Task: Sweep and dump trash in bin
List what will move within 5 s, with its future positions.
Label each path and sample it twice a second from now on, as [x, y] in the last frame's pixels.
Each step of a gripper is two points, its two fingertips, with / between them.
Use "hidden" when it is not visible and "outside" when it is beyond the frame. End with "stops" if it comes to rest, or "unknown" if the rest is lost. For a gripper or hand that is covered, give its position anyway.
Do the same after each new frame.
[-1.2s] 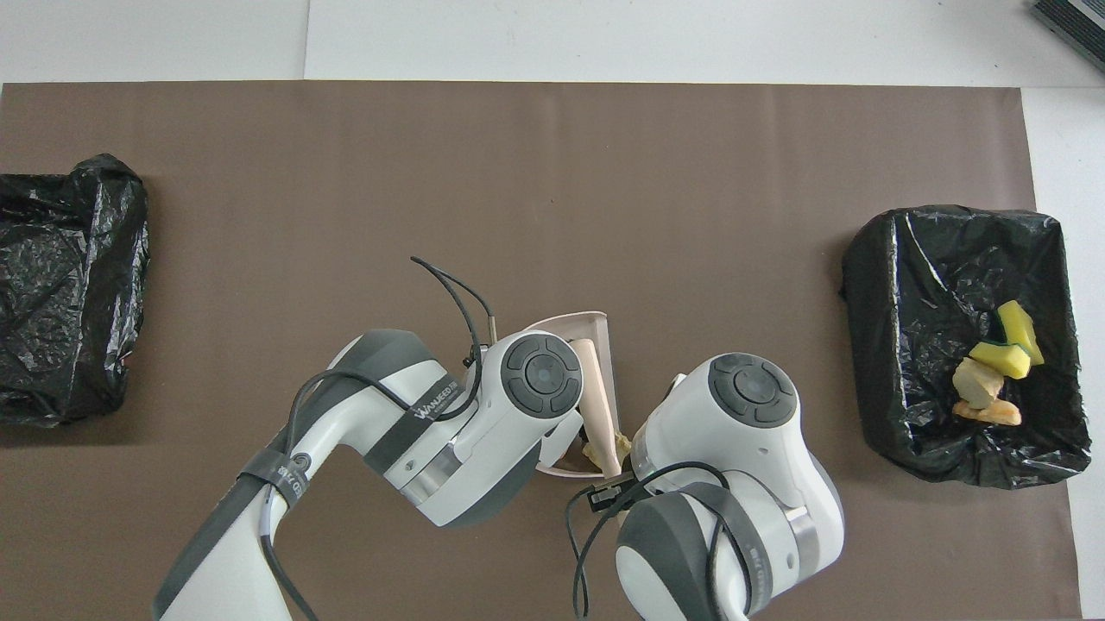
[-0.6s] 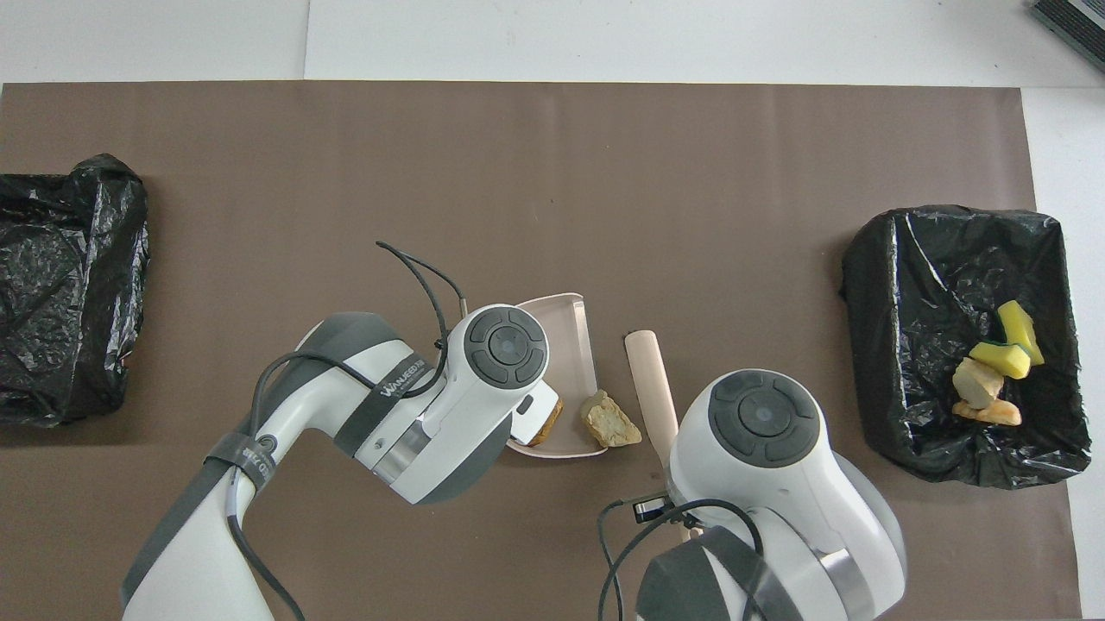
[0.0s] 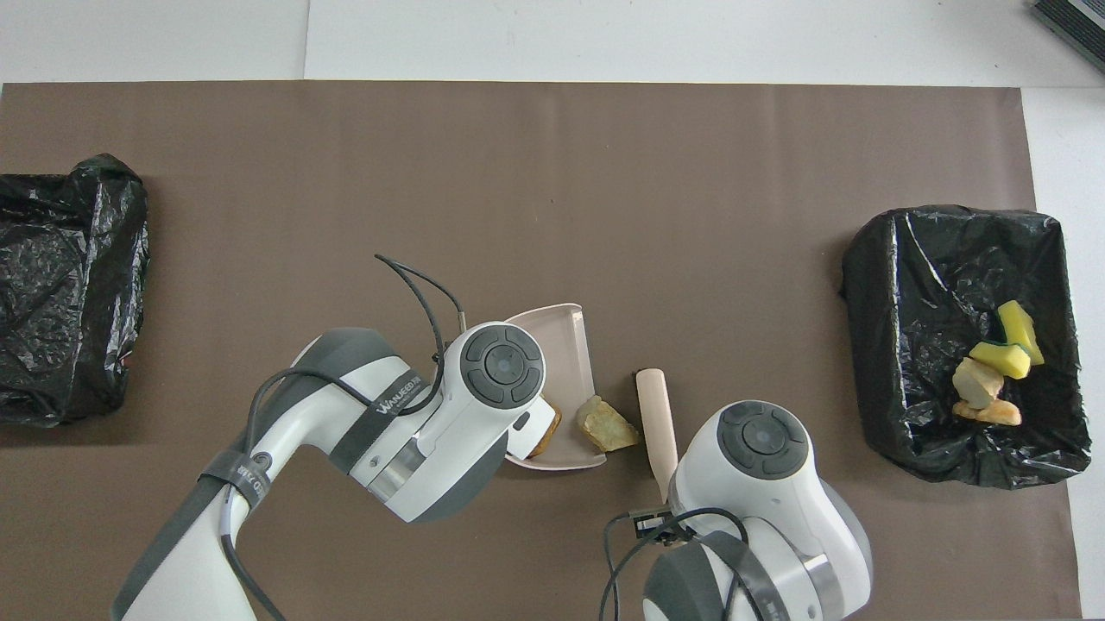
pink dustpan: [527, 395] [523, 402] [506, 388] [397, 326] [235, 270] [76, 251] [14, 255] hidden hidden hidden hidden
beige hand brush: [666, 474] [597, 474] [631, 461] [590, 497] [572, 521] [571, 530] [571, 526] [576, 515] stops
pale bread chunk with striped crust: [606, 424] [555, 409] [537, 395] [431, 338] [273, 285] [91, 270] [3, 279] hidden [23, 308] [45, 304] [45, 304]
brown nugget piece: [540, 430] hidden [502, 428] [389, 369] [229, 320] hidden hidden hidden [8, 365] [36, 369] [36, 371]
yellow food piece: hidden hidden hidden [316, 285] [206, 262] hidden hidden hidden hidden hidden [0, 312]
robot's left gripper: [455, 412]/[452, 390] [454, 418]/[452, 396] [434, 401]/[433, 379] [343, 345]/[342, 322] [129, 296]/[125, 269] outside outside outside outside outside outside
robot's right gripper: [686, 534]/[667, 537] [609, 543]/[590, 545] [655, 534]/[635, 537] [622, 579]/[600, 580] [578, 606]/[557, 605] [583, 618]/[563, 619] [584, 598]/[565, 599] [589, 583]/[569, 584] [588, 577]/[567, 578] [613, 566]/[547, 569] [634, 516]/[564, 513]

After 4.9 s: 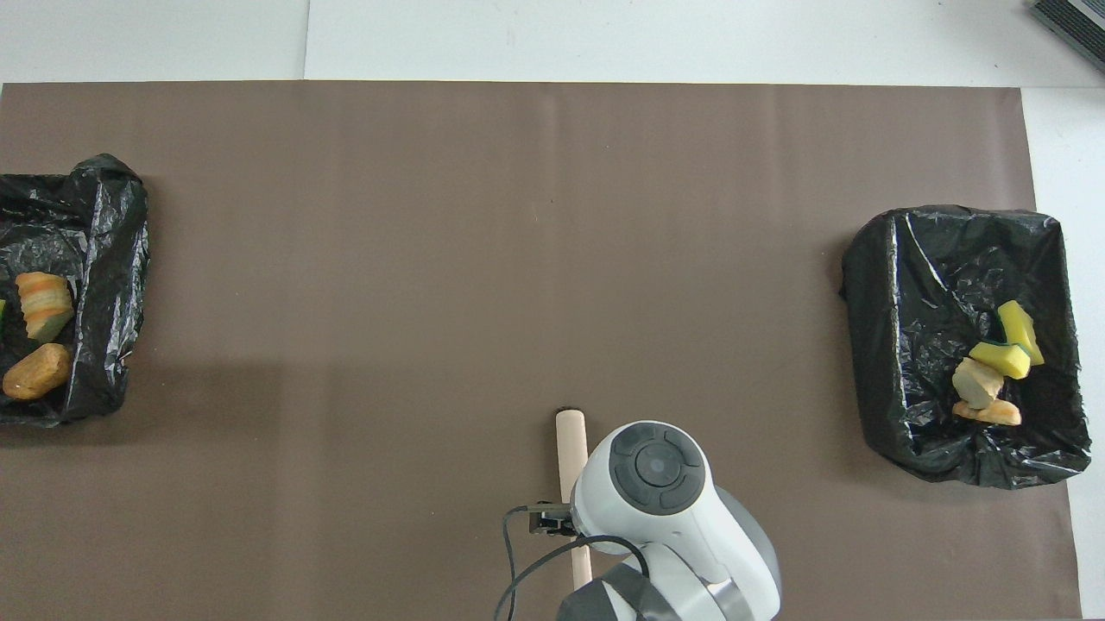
pink dustpan: hidden [41, 259] [232, 255] [403, 251] [495, 247] [543, 242] [559, 242] stops
robot's left gripper: outside outside [136, 276]/[126, 252] [348, 309]/[330, 293] [473, 311]/[451, 303] [561, 305]/[539, 303] [566, 303]/[545, 302] [573, 300]/[536, 299] [521, 283]/[449, 285] [298, 307]/[206, 307] [93, 327]/outside
robot's right gripper: [624, 529]/[555, 527] [704, 440]/[630, 432] [847, 371]/[765, 365] [998, 336]/[905, 332] [1099, 348]/[998, 338] [1100, 345]/[999, 340] stops

